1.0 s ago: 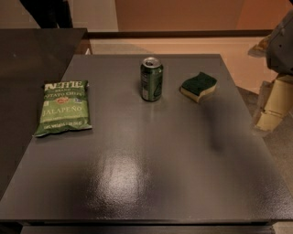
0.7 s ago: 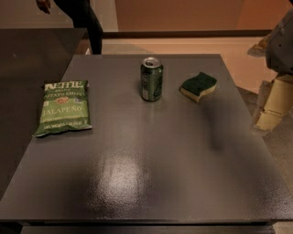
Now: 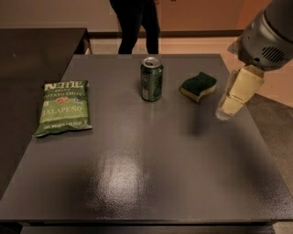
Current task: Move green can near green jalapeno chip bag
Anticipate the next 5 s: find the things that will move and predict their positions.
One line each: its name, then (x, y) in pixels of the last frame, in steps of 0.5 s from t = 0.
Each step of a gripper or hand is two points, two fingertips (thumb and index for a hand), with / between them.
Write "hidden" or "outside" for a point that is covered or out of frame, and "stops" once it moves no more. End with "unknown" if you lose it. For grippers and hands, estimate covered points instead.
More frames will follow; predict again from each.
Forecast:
green soda can: (152, 80) (152, 80) (152, 80) (152, 80) (152, 80) (152, 80) (152, 80) (144, 72) (131, 64) (120, 68) (112, 74)
robot gripper: (222, 117)/(230, 49) (196, 100)/(209, 44) (173, 87)/(191, 42) (158, 89)/(176, 46) (145, 90)/(164, 50) (141, 89)/(158, 56) (142, 83)/(150, 67) (134, 74)/(142, 58) (121, 67)/(129, 51) (110, 70)/(118, 54) (101, 76)/(110, 60)
human hand: (155, 1)/(157, 5) (212, 12)/(213, 16) (270, 20)/(269, 23) outside outside outside outside outside outside outside outside

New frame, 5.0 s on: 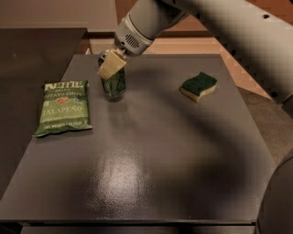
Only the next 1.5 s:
green soda can: (112, 74) (106, 78) (103, 83) (103, 85)
robot gripper: (101, 76)/(110, 60) (95, 81)/(104, 65) (92, 86)/(101, 70) (91, 88)/(100, 72)

